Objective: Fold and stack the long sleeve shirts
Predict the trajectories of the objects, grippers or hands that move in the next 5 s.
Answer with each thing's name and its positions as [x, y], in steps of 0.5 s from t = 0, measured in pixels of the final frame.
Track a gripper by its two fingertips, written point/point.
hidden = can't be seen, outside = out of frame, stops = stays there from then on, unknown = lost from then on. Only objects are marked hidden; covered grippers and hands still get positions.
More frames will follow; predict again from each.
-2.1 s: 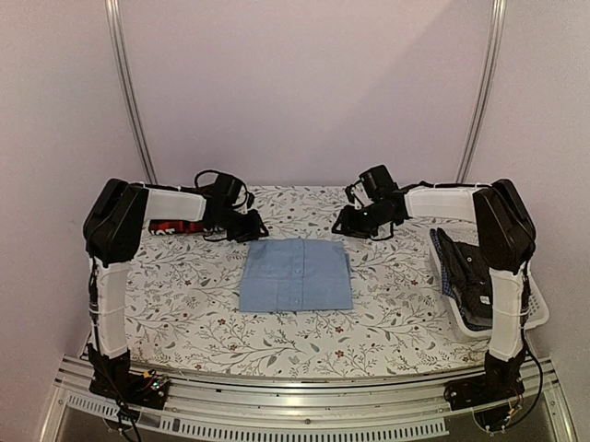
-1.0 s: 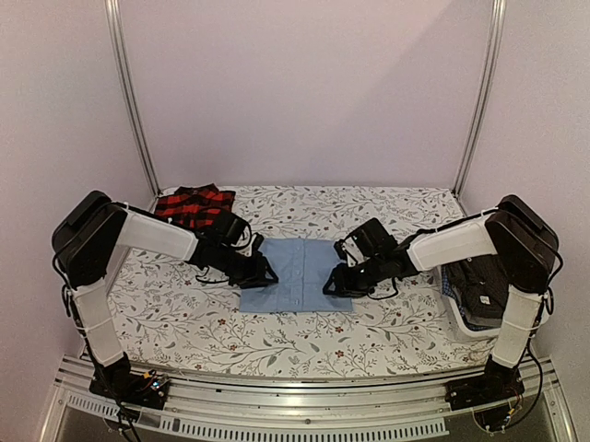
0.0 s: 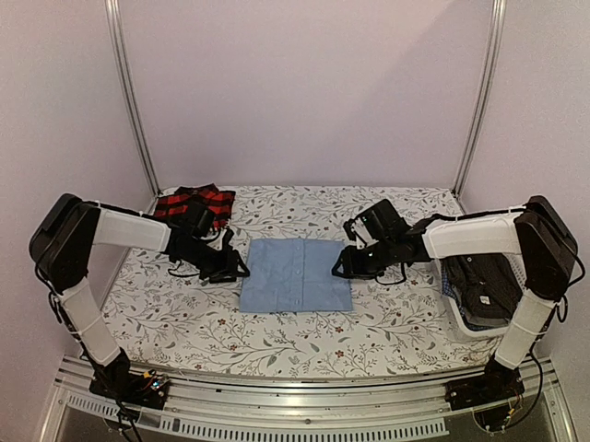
light blue button-up shirt: [296, 275] [296, 275] [296, 275] [297, 276] [293, 275] [275, 276] [260, 269] [238, 246] [231, 238] [233, 239] [236, 239]
robot's left gripper: [236, 278]/[248, 274] [239, 278]/[251, 274] [246, 276]/[254, 274] [252, 277]/[253, 277] [247, 272]/[247, 271] [230, 263]/[230, 263] [223, 252]/[223, 252] [227, 210]/[227, 210] [229, 201]/[230, 201] [227, 204]/[227, 204] [220, 206]/[220, 206]
robot's right gripper: [334, 272]/[344, 273] [342, 286]/[352, 287] [342, 286]/[352, 286] [343, 287]/[353, 288] [343, 281]/[353, 281] [325, 261]/[329, 262] [311, 277]/[313, 277] [271, 272]/[273, 273] [252, 264]/[255, 265] [261, 259]/[266, 260] [275, 256]/[279, 257]

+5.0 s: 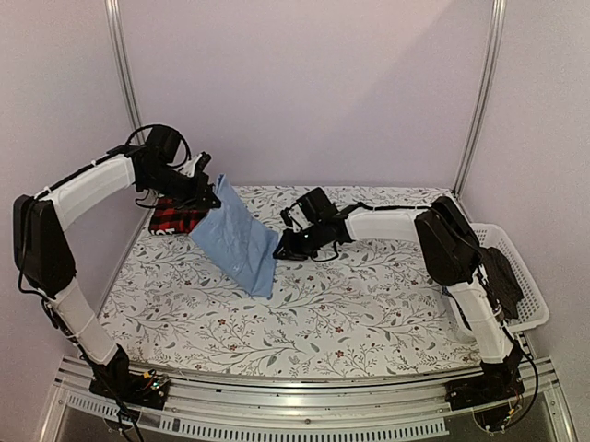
light blue button-up shirt: [236, 239] [226, 227] [224, 224] [234, 226] [265, 237] [297, 249] [298, 250] [298, 250] [299, 251] [311, 268] [331, 287]
robot's left gripper: [219, 205]/[219, 205] [220, 185]/[220, 185] [223, 186]/[223, 186] [222, 191]/[222, 190] [227, 179]/[227, 179] [334, 226]/[352, 220] [249, 211]/[266, 203] [241, 246]/[257, 241] [255, 259]/[261, 256] [270, 281]/[272, 281] [263, 283]/[277, 280]
robot's right gripper: [275, 256]/[279, 257] [245, 266]/[249, 267] [241, 266]/[248, 267] [251, 243]/[261, 244] [288, 242]/[295, 243] [343, 213]/[356, 216] [337, 240]/[353, 244] [339, 260]/[354, 262] [337, 258]/[343, 259] [359, 272]/[359, 272] [375, 294]/[386, 295]

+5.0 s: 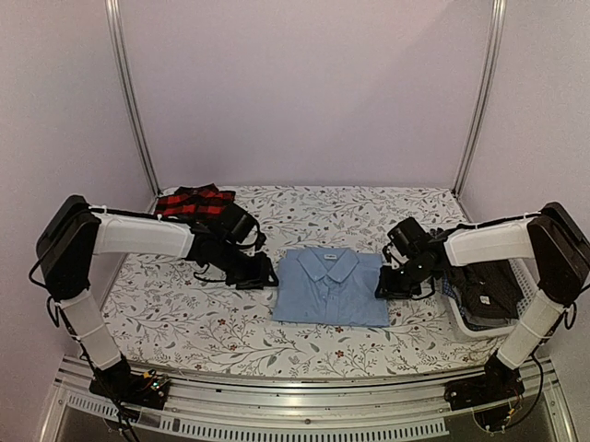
red and black plaid shirt: [191, 210] [191, 210] [191, 210] [191, 211] [194, 214] [215, 236] [225, 244] stops
robot's left gripper: [263, 286]/[277, 283] [231, 236]/[244, 233] [222, 230]/[233, 226] [216, 231]/[226, 228] [219, 240]/[219, 240] [238, 269]/[238, 269] [260, 275]/[266, 273] [271, 276]/[283, 273] [277, 286]/[291, 284] [281, 287]/[295, 286] [292, 286]/[293, 286]
robot's right gripper: [376, 295]/[385, 296] [369, 269]/[388, 271] [368, 257]/[390, 259] [371, 246]/[393, 249] [372, 240]/[394, 243] [369, 245]/[392, 248] [367, 255]/[389, 258] [366, 267]/[388, 269] [369, 286]/[391, 288] [372, 287]/[385, 289] [375, 287]/[376, 287]

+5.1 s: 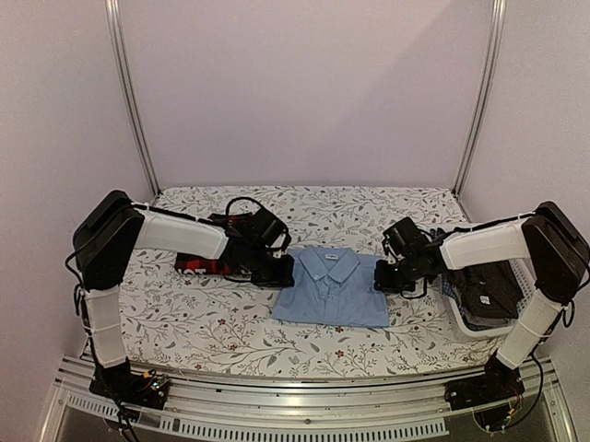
light blue button-up shirt: [332, 286] [325, 265] [276, 234] [233, 231] [224, 239] [224, 243] [224, 243] [224, 243] [224, 245] [223, 246] [205, 234]
red and black plaid shirt: [226, 246] [226, 246] [226, 246] [226, 246] [226, 246] [226, 246] [226, 246] [226, 246] [226, 246] [225, 246] [207, 235]
robot's left gripper: [293, 284]/[293, 284] [293, 253]/[293, 253] [239, 220]/[239, 219] [190, 214]/[191, 214] [185, 237]/[188, 236] [169, 221]/[190, 212] [216, 221]/[240, 213] [265, 263]/[291, 257] [275, 268]/[301, 262] [274, 271]/[300, 267] [247, 256]/[271, 251]
robot's right gripper: [375, 286]/[376, 286] [362, 253]/[363, 253] [306, 216]/[306, 216] [263, 216]/[263, 216] [258, 233]/[268, 237] [269, 225]/[294, 233] [295, 204]/[325, 208] [324, 206]/[357, 210] [329, 215]/[362, 219] [332, 218]/[364, 222] [334, 220]/[366, 223]

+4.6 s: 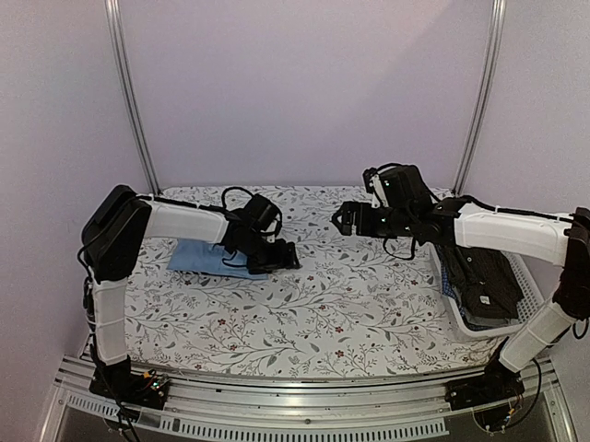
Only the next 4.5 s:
light blue button-up shirt: [223, 246] [198, 229] [182, 218] [179, 215] stops
red and black plaid shirt: [225, 246] [200, 231] [184, 220] stops
robot's left gripper: [271, 270]/[297, 265] [236, 252]/[260, 246] [215, 235]/[237, 229] [217, 232]/[239, 226] [227, 200]/[250, 193] [241, 202]/[269, 198] [235, 211]/[262, 211] [230, 206]/[258, 206] stops
robot's right gripper: [333, 219]/[366, 222] [334, 221]/[366, 224] [335, 221]/[368, 224] [339, 224]/[371, 227] [344, 217]/[377, 221] [362, 202]/[394, 208] [379, 196]/[411, 203] [379, 195]/[412, 201] stops

